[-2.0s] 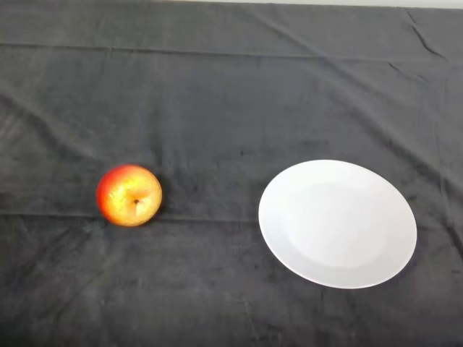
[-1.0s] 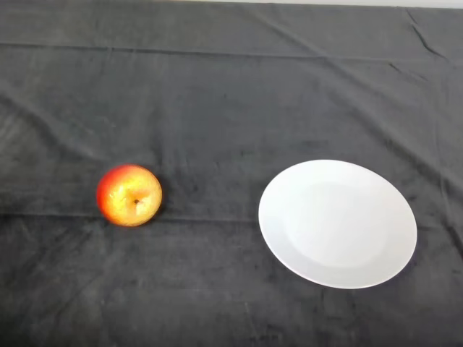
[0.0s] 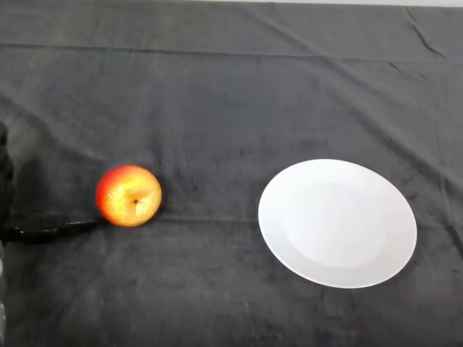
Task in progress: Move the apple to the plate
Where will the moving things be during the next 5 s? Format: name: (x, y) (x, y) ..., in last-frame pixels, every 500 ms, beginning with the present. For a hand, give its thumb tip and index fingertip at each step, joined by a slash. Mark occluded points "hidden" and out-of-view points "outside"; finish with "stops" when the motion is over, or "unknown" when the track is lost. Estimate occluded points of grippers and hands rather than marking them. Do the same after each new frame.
red and yellow apple: (129, 195) (129, 195) (131, 195) (145, 188) (168, 171) (219, 160) (265, 181) (320, 176) (330, 215) (343, 211) (344, 212)
black robot hand: (106, 222)/(2, 125) (142, 237)/(69, 125) (165, 247)/(116, 121) (171, 223)/(165, 153) (188, 210)/(192, 141) (230, 202)/(247, 131) (268, 223)/(299, 155) (313, 220)/(360, 157) (313, 256)/(373, 204) (318, 260)/(394, 174) (287, 244)/(365, 145)

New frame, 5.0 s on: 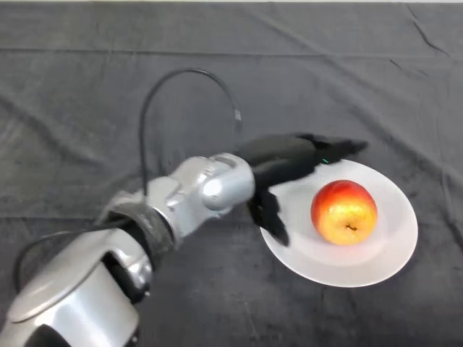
black robot hand: (287, 244)/(365, 145) (258, 202)/(306, 55) (198, 186)/(192, 34) (148, 160)/(85, 12) (82, 184)/(0, 43) (33, 191)/(0, 65) outside outside outside outside outside

